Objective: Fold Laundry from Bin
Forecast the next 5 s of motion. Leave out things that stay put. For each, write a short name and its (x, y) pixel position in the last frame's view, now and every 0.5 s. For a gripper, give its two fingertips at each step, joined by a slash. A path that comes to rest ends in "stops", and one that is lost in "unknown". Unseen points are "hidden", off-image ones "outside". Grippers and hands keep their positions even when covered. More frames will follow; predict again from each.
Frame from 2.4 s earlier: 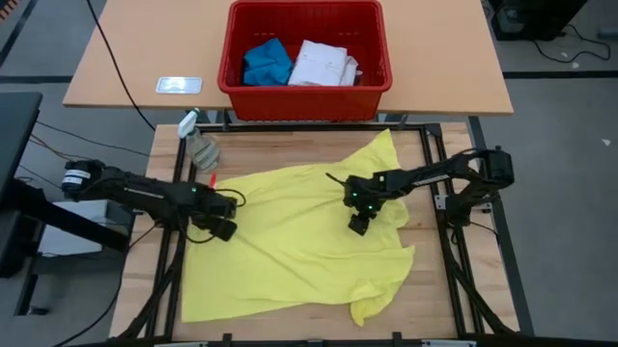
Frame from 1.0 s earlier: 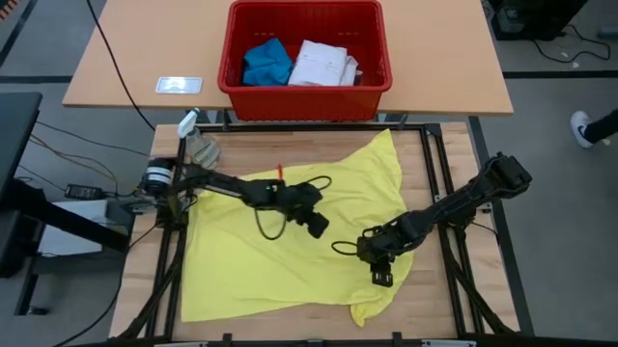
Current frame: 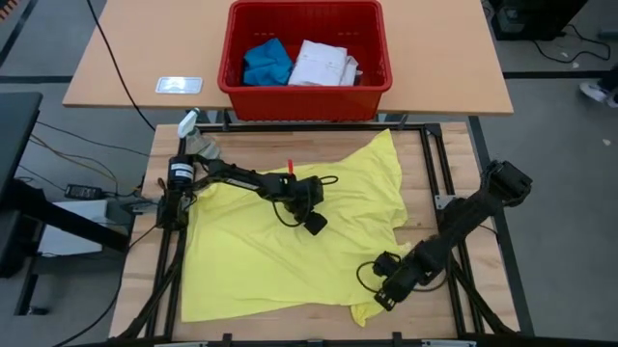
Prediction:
robot's left gripper: (313, 224)/(318, 228) (312, 224)/(317, 229) (324, 228)/(329, 231) (335, 217)/(339, 220) (320, 219)/(324, 224) (311, 219)/(313, 220) (309, 223)/(309, 223) (303, 230)/(303, 230) (303, 230)/(303, 230) (301, 222)/(301, 222) (299, 206)/(299, 206)
robot's right gripper: (386, 292)/(387, 292) (420, 335)/(420, 335) (404, 297)/(404, 297) (406, 251)/(412, 247) (404, 261)/(409, 258) (416, 271)/(416, 271) (425, 285)/(426, 283) (404, 269)/(409, 263) (398, 224)/(400, 222) (394, 209)/(394, 209) (389, 206)/(389, 206)

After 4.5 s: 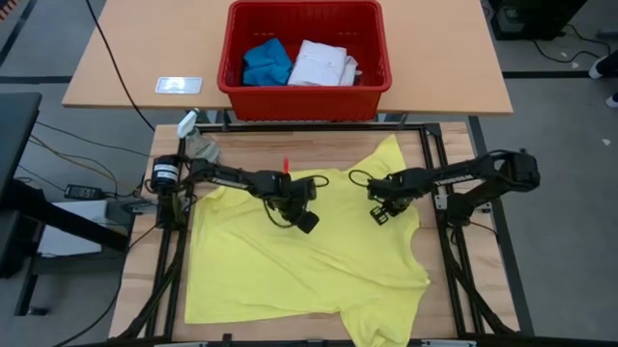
yellow t-shirt: (312, 246) (313, 244) (320, 241) (328, 238) stops
robot's left gripper: (301, 222)/(301, 222) (299, 206)/(299, 206) (287, 214)/(289, 216) (278, 242)/(281, 244) (266, 213)/(268, 216) (249, 202)/(251, 204) (244, 185)/(248, 194) (267, 168)/(272, 175) (241, 191)/(247, 197) (239, 189)/(243, 198) (237, 194)/(240, 200)
robot's right gripper: (394, 209)/(394, 209) (389, 206)/(389, 206) (376, 210)/(377, 210) (382, 211)/(382, 211) (352, 214)/(352, 214) (347, 196)/(350, 195) (355, 169)/(360, 168) (359, 165)/(361, 163) (374, 166)/(376, 165) (377, 167)/(383, 164) (377, 166)/(383, 164)

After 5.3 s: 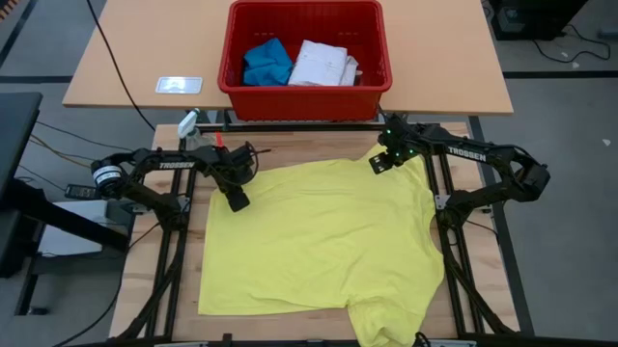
yellow t-shirt: (328, 238) (328, 238) (328, 238) (328, 238) (328, 236) (327, 242) (326, 253) (326, 255) (326, 255) (314, 256) (301, 257)
robot's left gripper: (238, 197)/(239, 198) (245, 191)/(245, 191) (246, 185)/(246, 185) (245, 182)/(245, 182) (238, 167)/(238, 167) (227, 188)/(227, 188) (224, 215)/(224, 215) (220, 217)/(225, 223) (245, 207)/(251, 211) (208, 220)/(215, 224) (220, 207)/(227, 212)
robot's right gripper: (379, 166)/(383, 164) (386, 143)/(388, 142) (387, 143)/(399, 140) (383, 146)/(388, 145) (396, 132)/(397, 132) (411, 167)/(412, 167) (410, 209)/(411, 209) (405, 229)/(413, 227) (389, 207)/(397, 204) (375, 214)/(383, 209) (366, 203)/(371, 195)

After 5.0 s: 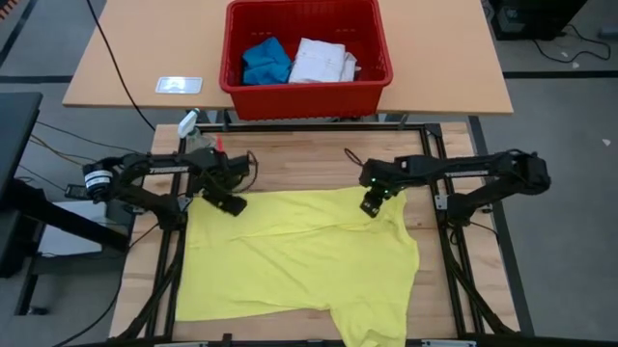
robot's left gripper: (220, 207)/(227, 212) (286, 191)/(289, 197) (287, 198)/(291, 204) (285, 197)/(289, 203) (305, 201)/(307, 209) (346, 201)/(345, 210) (357, 208)/(358, 215) (352, 210)/(353, 218) (338, 193)/(339, 201) (343, 215)/(340, 223) (364, 214)/(364, 222)
robot's right gripper: (366, 203)/(371, 195) (383, 218)/(383, 210) (393, 225)/(396, 220) (387, 224)/(397, 218) (389, 234)/(391, 234) (397, 242)/(398, 242) (396, 237)/(401, 235) (392, 226)/(397, 223) (382, 230)/(387, 228) (381, 245)/(384, 241) (392, 256)/(395, 252)

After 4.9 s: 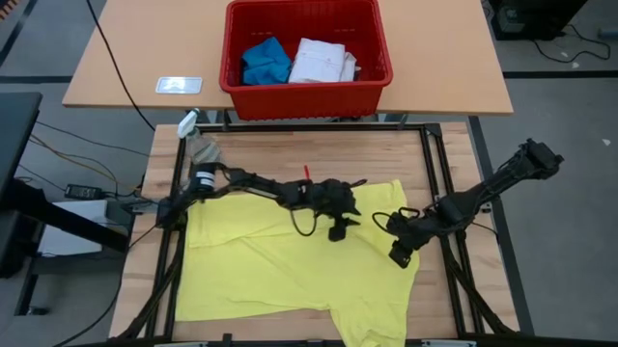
robot's left gripper: (361, 215)/(361, 224) (360, 220)/(359, 228) (362, 227)/(362, 227) (355, 235)/(355, 235) (351, 240)/(351, 240) (350, 233)/(350, 233) (350, 226)/(350, 227) stops
robot's right gripper: (391, 255)/(394, 251) (398, 259)/(400, 254) (398, 252)/(398, 246) (395, 258)/(393, 251) (397, 260)/(397, 258) (402, 252)/(402, 251) (404, 250)/(405, 245) (403, 267)/(405, 264) (407, 292)/(407, 292) (411, 254)/(412, 252) (404, 236)/(405, 231)

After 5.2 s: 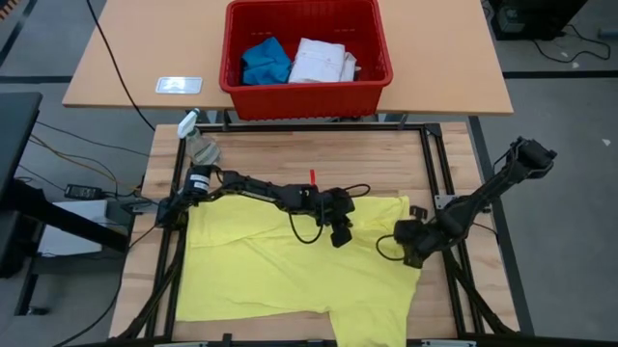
robot's left gripper: (351, 223)/(352, 225) (350, 222)/(352, 227) (350, 213)/(355, 221) (353, 215)/(358, 222) (352, 226)/(356, 231) (355, 221)/(355, 221) (354, 206)/(354, 206) (343, 196)/(345, 198) (337, 217)/(343, 223) (328, 228)/(334, 235) (325, 226)/(331, 232)
robot's right gripper: (400, 243)/(401, 235) (399, 239)/(400, 234) (403, 235)/(403, 233) (404, 236)/(404, 236) (404, 235)/(404, 235) (402, 232)/(402, 232) (403, 207)/(403, 207) (402, 198)/(403, 196) (397, 209)/(403, 204) (397, 227)/(403, 222) (389, 228)/(395, 224)

